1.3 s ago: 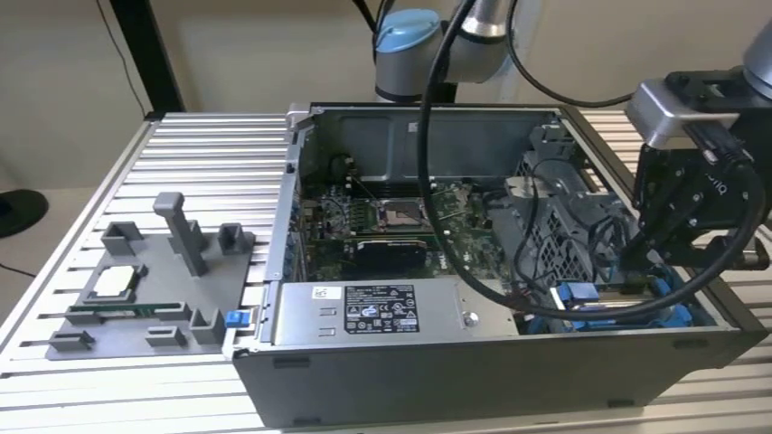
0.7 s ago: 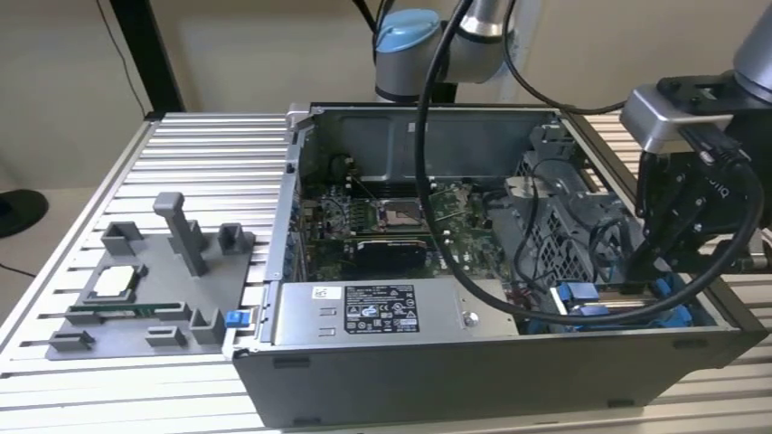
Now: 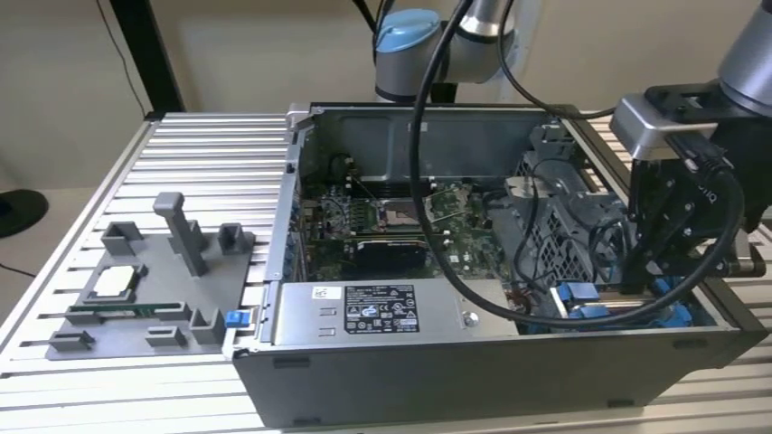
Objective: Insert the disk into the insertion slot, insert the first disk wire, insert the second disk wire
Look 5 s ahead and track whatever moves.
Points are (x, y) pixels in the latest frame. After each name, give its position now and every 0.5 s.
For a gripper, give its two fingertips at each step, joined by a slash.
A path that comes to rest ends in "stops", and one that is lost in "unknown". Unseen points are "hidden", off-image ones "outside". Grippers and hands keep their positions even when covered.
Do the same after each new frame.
gripper: (635, 274)/(635, 274) (630, 273)/(630, 273) (628, 272)/(628, 272) (627, 270)/(627, 270) (626, 270)/(626, 270) (625, 271)/(625, 271) (625, 272)/(625, 272) (624, 273)/(624, 273) (623, 275)/(623, 275) (622, 277)/(622, 277) (620, 281)/(620, 281)

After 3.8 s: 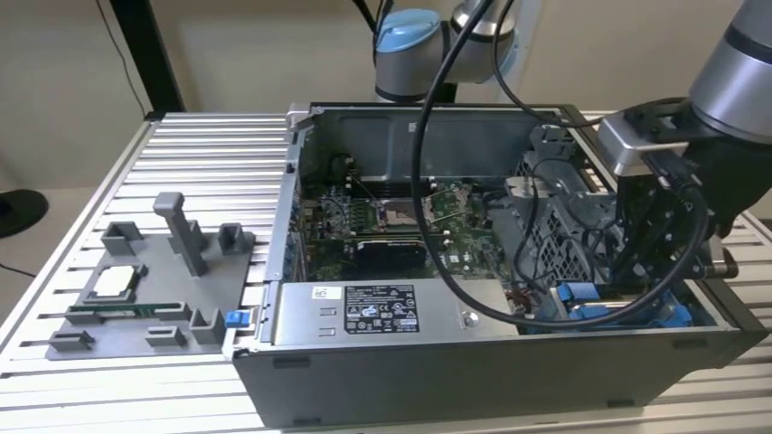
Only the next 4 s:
gripper: (623, 274)/(623, 274) (623, 276)/(623, 276) (621, 279)/(621, 279) (618, 282)/(618, 282) (604, 243)/(647, 313) (610, 232)/(655, 303) (620, 217)/(669, 288) (631, 200)/(684, 272) (632, 198)/(686, 270)

